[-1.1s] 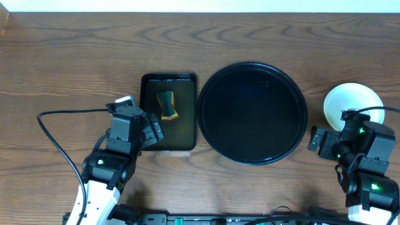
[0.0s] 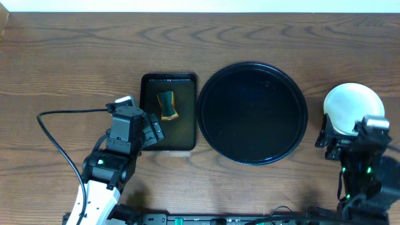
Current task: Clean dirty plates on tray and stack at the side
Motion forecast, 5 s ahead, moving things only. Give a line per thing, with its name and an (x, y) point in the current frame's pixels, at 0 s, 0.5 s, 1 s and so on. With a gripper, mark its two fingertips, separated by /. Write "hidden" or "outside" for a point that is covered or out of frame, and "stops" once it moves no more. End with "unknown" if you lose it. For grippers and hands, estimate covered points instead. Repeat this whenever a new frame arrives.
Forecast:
robot's left gripper: (127, 128)/(154, 119) (127, 128)/(154, 119) (127, 128)/(154, 119) (127, 128)/(154, 119) (127, 128)/(154, 119) (127, 127)/(154, 119) (105, 150)/(130, 136) (107, 159)/(130, 146) (106, 158)/(129, 145) (104, 157)/(129, 146) (93, 134)/(121, 124)
robot's right gripper: (326, 115)/(367, 120) (316, 119)/(356, 121) (294, 129)/(330, 126) stops

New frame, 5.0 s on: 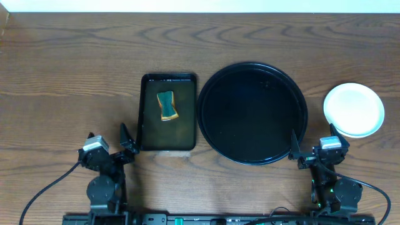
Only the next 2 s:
robot's left gripper: (93, 134)/(121, 124) (93, 133)/(121, 123) (102, 133)/(127, 124) stops

